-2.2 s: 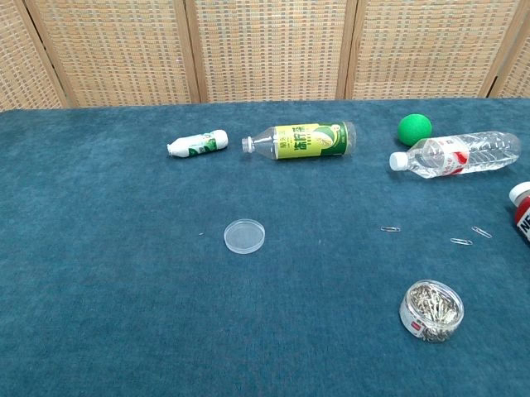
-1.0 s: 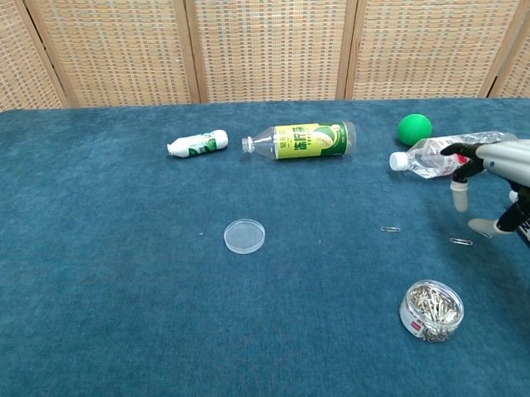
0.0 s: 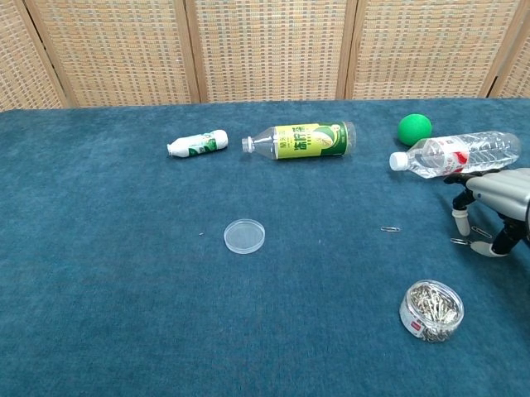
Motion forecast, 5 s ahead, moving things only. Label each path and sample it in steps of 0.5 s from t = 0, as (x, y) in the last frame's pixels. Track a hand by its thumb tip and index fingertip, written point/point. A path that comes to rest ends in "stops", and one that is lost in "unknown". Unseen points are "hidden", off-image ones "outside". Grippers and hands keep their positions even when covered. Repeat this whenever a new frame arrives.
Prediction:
silver paper clip: (461, 241) (461, 242) (460, 244) (452, 236) (449, 245) (448, 276) (433, 296) (437, 299) (445, 304) stops
five-fingered robot hand: (473, 246)/(465, 234) (473, 248)/(467, 238) (468, 245)/(466, 239) (459, 235)/(459, 231) (456, 238)/(457, 234) (455, 267)/(454, 263) (440, 286)/(438, 282) (446, 290)/(443, 286) (456, 295)/(454, 291) (463, 296)/(437, 271) (446, 256)/(411, 220)

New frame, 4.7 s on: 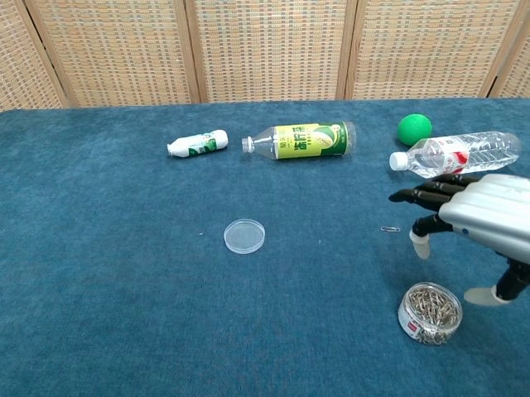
silver paper clip: (390, 229) (390, 229) (390, 229) (390, 229) (393, 229) (392, 230) (389, 225) (403, 235) (432, 275) (436, 302) (428, 308)
five-fingered robot hand: (466, 295)/(424, 257) (433, 229)/(402, 194) (409, 223)/(394, 203) (393, 226)/(388, 216) (397, 232)/(393, 222) (396, 233)/(392, 227) (391, 228)/(389, 223) (405, 236)/(404, 232) (436, 274)/(433, 269) (440, 298)/(436, 294) (432, 304)/(431, 299)

